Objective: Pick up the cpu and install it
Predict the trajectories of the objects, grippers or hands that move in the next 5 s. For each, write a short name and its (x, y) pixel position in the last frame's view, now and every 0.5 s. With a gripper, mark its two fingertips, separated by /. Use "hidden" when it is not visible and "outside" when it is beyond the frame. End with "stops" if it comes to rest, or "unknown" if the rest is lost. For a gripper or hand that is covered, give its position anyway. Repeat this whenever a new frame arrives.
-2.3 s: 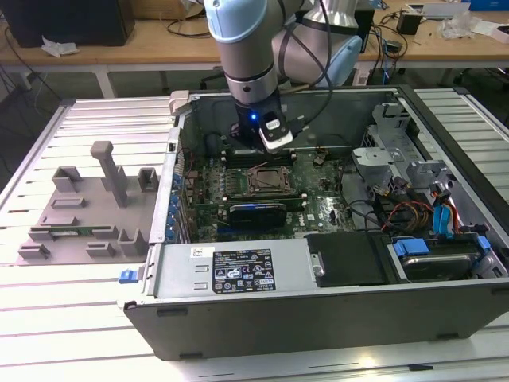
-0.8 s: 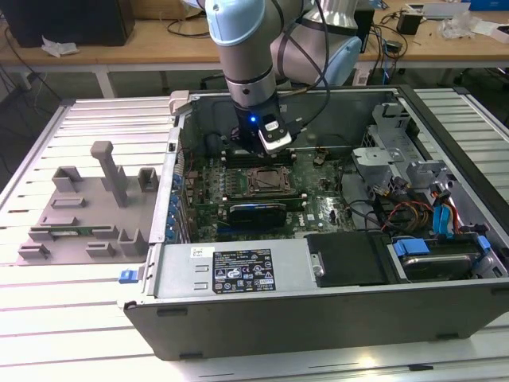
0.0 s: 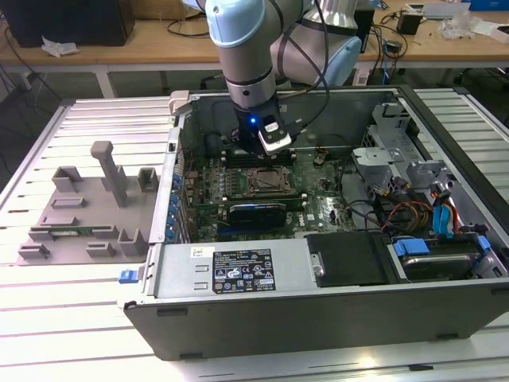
gripper: (271, 166)/(271, 166) (271, 166)/(271, 166) (271, 166)/(271, 166) (271, 163)/(271, 163) (270, 165)/(270, 165) (269, 171)/(268, 171) (268, 177)/(267, 177) (267, 180)/(266, 180) (267, 179)/(267, 179) stops

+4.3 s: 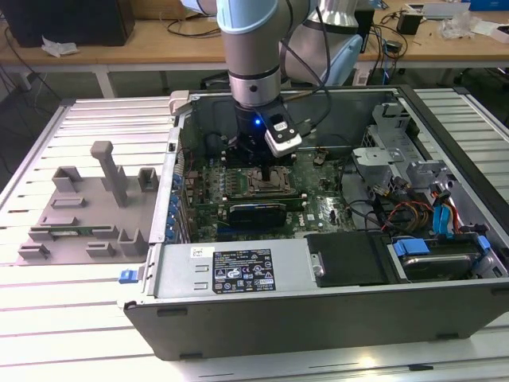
gripper: (267, 179)/(267, 179) (269, 177)/(268, 177) (270, 174)/(269, 174) (270, 172)/(270, 172) (270, 172)/(270, 172) (270, 172)/(270, 172) (271, 169)/(270, 169) (271, 169)/(270, 169) (271, 173)/(271, 173) (272, 182)/(272, 182) (273, 184)/(272, 184)

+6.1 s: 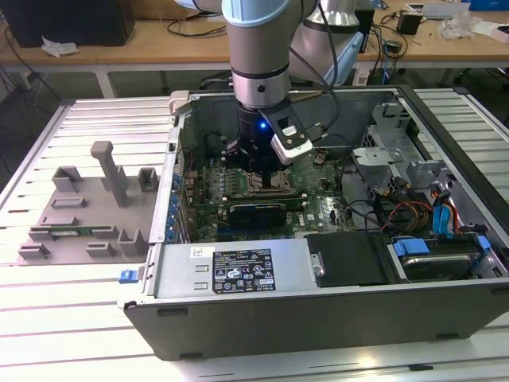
gripper: (267, 186)/(267, 186) (267, 186)/(267, 186) (265, 189)/(265, 189) (264, 190)/(264, 190) (264, 191)/(264, 191) (263, 192)/(263, 192) (259, 192)/(259, 192) (254, 193)/(253, 193) (253, 192)/(253, 192) (253, 192)/(253, 192) (249, 193)/(249, 193)

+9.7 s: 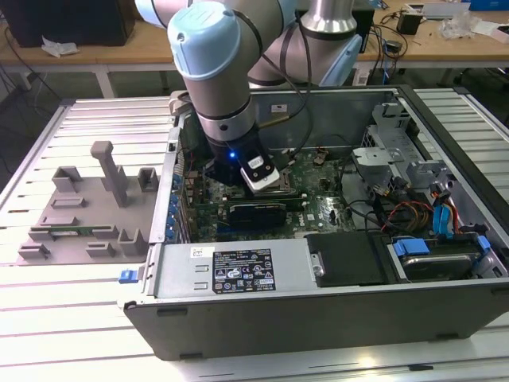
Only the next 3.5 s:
gripper: (250, 193)/(250, 193) (249, 192)/(249, 192) (249, 191)/(248, 191) (249, 190)/(248, 190) (249, 183)/(249, 183) (250, 180)/(250, 180) (262, 180)/(262, 180) (274, 179)/(273, 179)

